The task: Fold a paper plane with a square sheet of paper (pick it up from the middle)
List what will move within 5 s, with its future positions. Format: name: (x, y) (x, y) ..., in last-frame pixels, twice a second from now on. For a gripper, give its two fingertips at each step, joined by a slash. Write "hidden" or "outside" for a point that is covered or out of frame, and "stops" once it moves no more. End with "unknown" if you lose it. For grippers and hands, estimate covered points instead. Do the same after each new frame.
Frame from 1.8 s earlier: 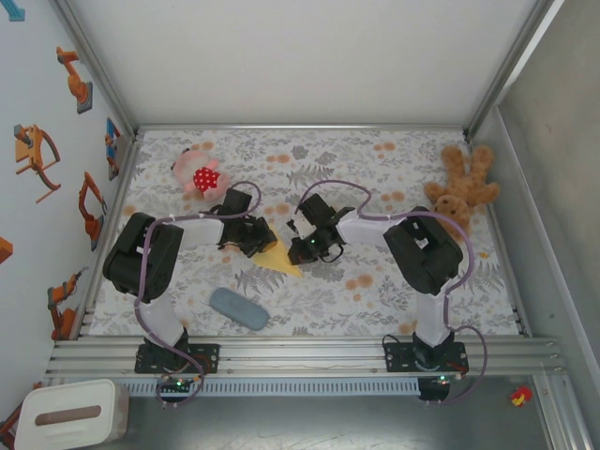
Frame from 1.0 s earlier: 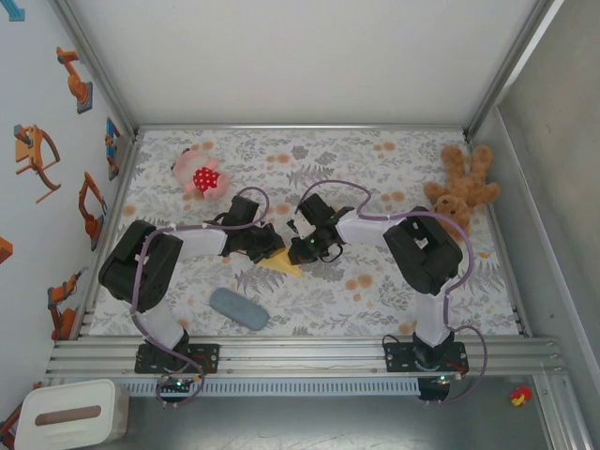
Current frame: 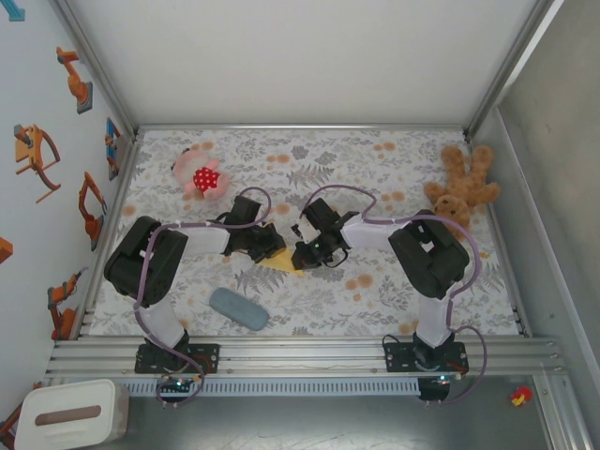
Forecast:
yellow folded paper: (271, 248) (271, 248) (271, 248) (271, 248) (271, 248) (271, 248) (271, 247) (272, 245) (271, 236) (267, 213) (264, 194)
robot's left gripper: (285, 249)/(286, 248) (287, 248)/(288, 247) (291, 253)/(292, 252) (290, 252)/(291, 252) (271, 237)/(272, 236) (249, 227)/(249, 226) (230, 221)/(234, 218) (223, 241)/(237, 227) (223, 245)/(242, 227) (238, 230)/(253, 214) (263, 205)/(272, 197)
robot's right gripper: (294, 268)/(294, 268) (294, 268)/(294, 268) (294, 268)/(295, 268) (295, 268)/(296, 268) (296, 269)/(296, 269) (296, 268)/(296, 268) (292, 259)/(295, 259) (282, 230)/(289, 230) (279, 236)/(281, 236) (277, 207)/(277, 207) (274, 186)/(274, 186)

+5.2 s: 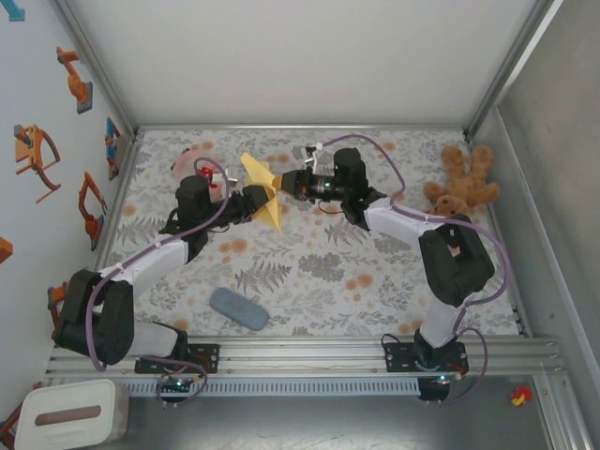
yellow folded paper: (263, 190) (266, 186) (265, 188) (255, 196) (248, 206) (256, 216) (266, 223) (269, 228) (272, 229) (275, 228) (291, 229)
robot's left gripper: (268, 202)/(273, 196) (270, 195)/(272, 193) (270, 199)/(271, 198) (259, 198)/(260, 198) (252, 215)/(253, 215) (261, 228)/(263, 230) (265, 228)/(274, 233) (286, 239)/(304, 242) (251, 234)/(269, 230) (252, 230)/(268, 225) (269, 236)/(277, 230)
robot's right gripper: (273, 183)/(273, 183) (277, 181)/(277, 181) (292, 181)/(297, 185) (330, 183)/(338, 185) (359, 193)/(367, 196) (364, 197)/(372, 200) (364, 197)/(371, 200) (362, 197)/(372, 202) (356, 199)/(368, 205) (348, 206)/(359, 212) (322, 222)/(331, 229)

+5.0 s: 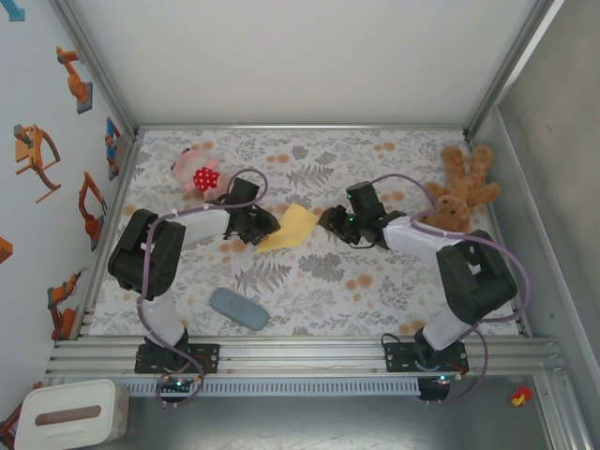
yellow folded paper: (291, 229) (294, 230) (294, 230) (293, 228) (292, 227) (295, 224) (296, 223) (297, 221) (298, 220) (302, 227) (304, 228)
robot's left gripper: (269, 236)/(277, 231) (273, 239)/(279, 233) (273, 239)/(278, 234) (273, 239)/(277, 234) (268, 238)/(275, 232) (265, 235)/(282, 234) (279, 235)/(295, 242) (283, 236)/(293, 243) (285, 235)/(294, 241) (285, 232)/(295, 241) (293, 237)/(298, 242)
robot's right gripper: (321, 222)/(330, 229) (304, 239)/(312, 246) (300, 237)/(305, 243) (296, 232)/(299, 235) (298, 233)/(298, 234) (301, 230)/(301, 230) stops

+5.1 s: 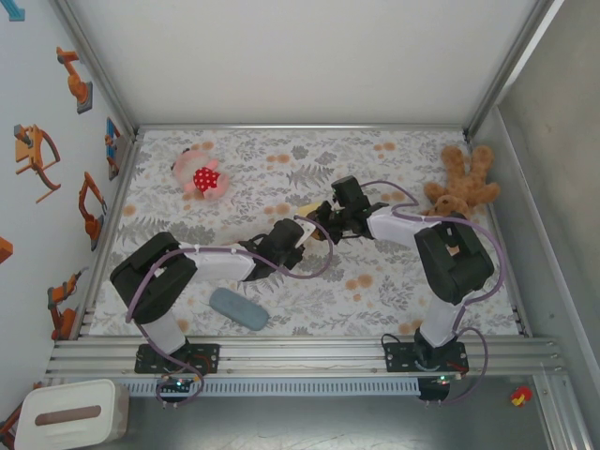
yellow folded paper: (305, 228) (311, 233) (317, 233) (315, 234) (313, 235) stops
robot's left gripper: (295, 238)/(298, 241) (301, 247)/(303, 248) (305, 249)/(306, 250) (311, 242)/(312, 242) (311, 250)/(311, 250) (311, 248)/(312, 248) (310, 250)/(311, 250) (310, 250)/(314, 249) (302, 248)/(308, 248) (299, 251)/(302, 250) (298, 254)/(301, 253)
robot's right gripper: (303, 225)/(307, 230) (327, 210)/(337, 223) (338, 207)/(349, 218) (337, 221)/(350, 229) (323, 231)/(338, 238) (319, 231)/(333, 236) stops

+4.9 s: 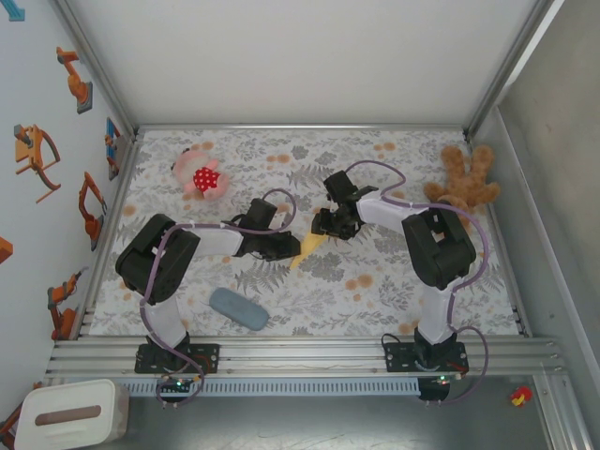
robot's left gripper: (298, 253)/(301, 253) (297, 253)/(302, 252) (297, 258)/(302, 257) (298, 259)/(302, 259) (299, 258)/(302, 258) (299, 258)/(302, 258) (299, 258)/(302, 258) (298, 259)/(302, 258) (298, 258)/(302, 257) (291, 247)/(296, 247) (308, 245)/(308, 245)
robot's right gripper: (316, 232)/(331, 236) (315, 232)/(331, 236) (315, 233)/(331, 236) (315, 232)/(330, 236) (323, 220)/(337, 225) (305, 233)/(311, 235) (306, 235)/(311, 237) (307, 236)/(312, 238) stops

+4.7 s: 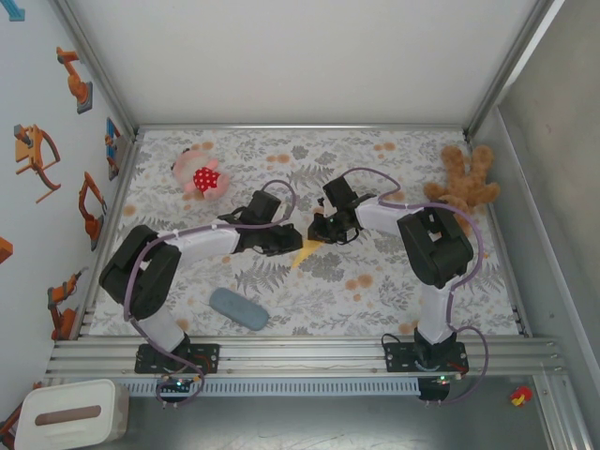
robot's left gripper: (300, 246)/(302, 246) (309, 248)/(309, 248) (306, 255)/(306, 255) (306, 257)/(306, 257) (302, 265)/(302, 265) (289, 276)/(289, 276) (304, 251)/(304, 251) (300, 253)/(300, 253) stops
robot's right gripper: (310, 239)/(313, 239) (311, 239)/(312, 239) (311, 239)/(312, 239) (310, 239)/(311, 239) (310, 240)/(311, 240) (310, 240)/(310, 240) (309, 239)/(309, 239) (309, 237)/(309, 237) (308, 239)/(308, 240) (326, 225)/(326, 226) (342, 212)/(342, 212)

